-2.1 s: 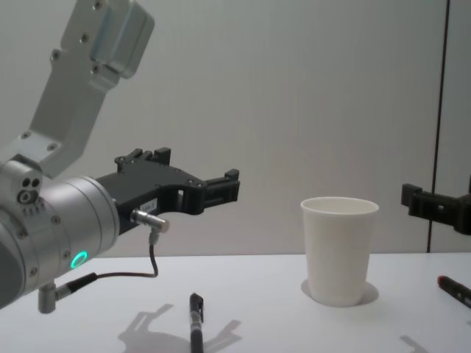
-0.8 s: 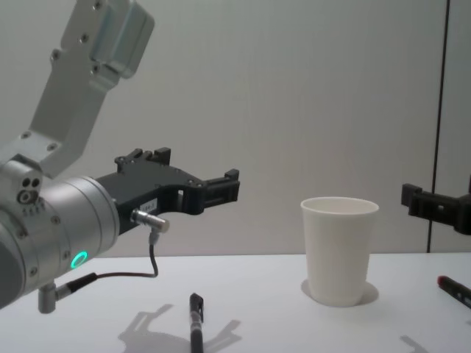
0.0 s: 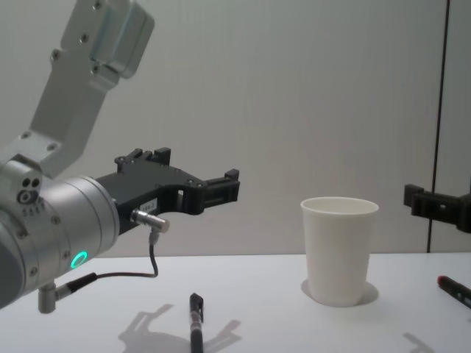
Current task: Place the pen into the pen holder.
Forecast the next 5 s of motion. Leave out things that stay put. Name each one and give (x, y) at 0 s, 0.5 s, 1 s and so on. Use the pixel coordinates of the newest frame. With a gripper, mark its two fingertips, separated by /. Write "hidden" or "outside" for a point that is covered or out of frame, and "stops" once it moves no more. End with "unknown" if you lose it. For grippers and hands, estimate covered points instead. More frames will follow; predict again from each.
right gripper: (410, 191)/(470, 182) (424, 204)/(470, 198) (439, 231)/(470, 224) (456, 268)/(470, 260) (455, 284)/(470, 275) (444, 290)/(470, 280) (439, 290)/(470, 280) stops

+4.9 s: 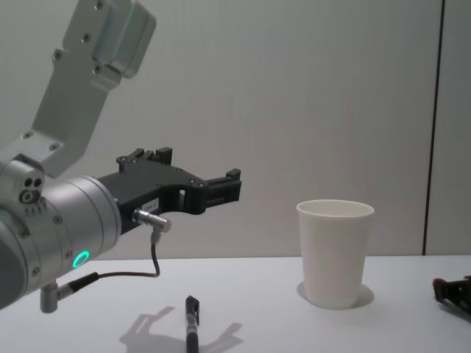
black marker with red ends: (458, 296) (458, 296) (459, 296) (460, 296) (461, 296) (461, 296) (460, 288) (460, 273) (459, 250) (457, 191) (453, 131)
white paper cup: (334, 253) (336, 253) (338, 253) (339, 253) (340, 253) (341, 253) (342, 251) (342, 249) (343, 248) (340, 250) (339, 250)
black pen with clip: (191, 328) (194, 328) (195, 328) (197, 327) (198, 327) (198, 327) (199, 326) (200, 324) (200, 324) (198, 326) (196, 326)
right gripper: (439, 290)/(470, 281) (440, 290)/(470, 281) (443, 290)/(469, 281) (446, 289)/(469, 281) (448, 289)/(469, 281) (450, 289)/(468, 281) (449, 280)/(466, 274) (447, 265)/(463, 260) (443, 241)/(459, 237) (438, 177)/(455, 172) (433, 106)/(451, 101)

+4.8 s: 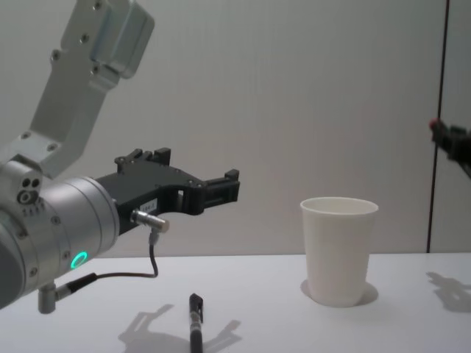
black marker with red ends: (456, 154) (450, 96) (409, 54) (374, 58) (358, 84) (342, 109) (327, 135) (320, 163) (314, 191) (310, 214) (317, 216)
white paper cup: (339, 250) (339, 250) (339, 250) (339, 250) (339, 250) (339, 250) (339, 250) (331, 245) (323, 240) (316, 235) (316, 236)
right gripper: (437, 135)/(454, 130) (428, 63)/(447, 57) (390, 6)/(408, 1) (354, 10)/(372, 4) (337, 39)/(353, 34) (319, 68)/(335, 63) (302, 98)/(317, 93) (299, 117)/(320, 112) (295, 137)/(322, 130) (297, 148)/(331, 141) (318, 125)/(362, 120)

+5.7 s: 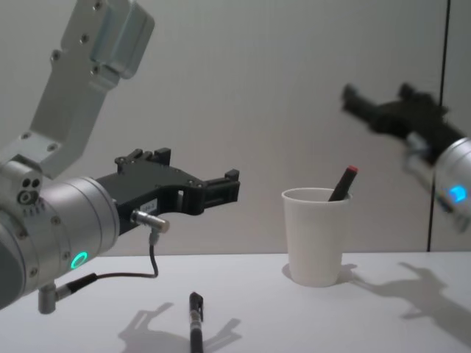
left gripper: (165, 153)/(232, 174) (165, 153)/(232, 174) (165, 153)/(232, 174) (165, 153)/(232, 174) (165, 153)/(232, 174) (165, 153)/(232, 174) (165, 165)/(232, 183) (160, 202)/(231, 213) (166, 238)/(238, 251) (172, 264)/(241, 285) (161, 284)/(229, 305)
right gripper: (348, 93)/(406, 90) (412, 69)/(449, 71) (461, 59)/(470, 62) outside outside outside outside outside outside outside outside

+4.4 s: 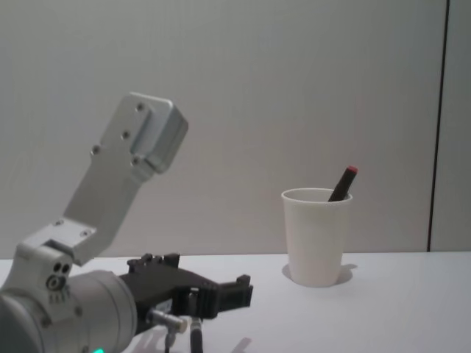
black pen with clip: (196, 326) (196, 326) (196, 326) (196, 326) (197, 326) (199, 326) (202, 326) (205, 326) (206, 326) (200, 309) (178, 250)
left gripper: (174, 259)/(244, 280) (163, 281)/(232, 303) (155, 295)/(223, 315) (158, 304)/(225, 325) (163, 311)/(223, 331) (173, 315)/(214, 330) (182, 320)/(206, 329) (186, 322)/(202, 328) (187, 322)/(201, 328) (181, 306)/(195, 312) (160, 248)/(174, 253)

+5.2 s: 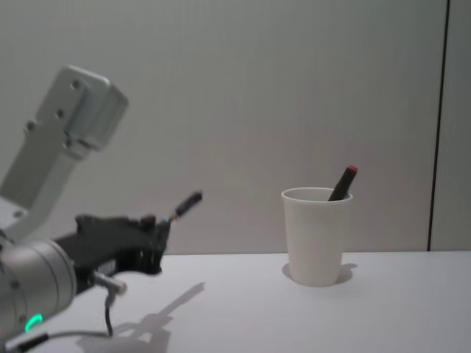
black pen with clip: (167, 222) (165, 135) (190, 76) (212, 27) (217, 16) (218, 13) stops
left gripper: (150, 220)/(164, 225) (149, 135)/(164, 140) (174, 75)/(190, 80) (195, 24)/(212, 29) (199, 13)/(217, 18) (201, 9)/(219, 14) stops
right gripper: outside outside outside outside outside outside outside outside (290, 13)/(286, 0) (265, 11)/(262, 0) (255, 9)/(252, 0)

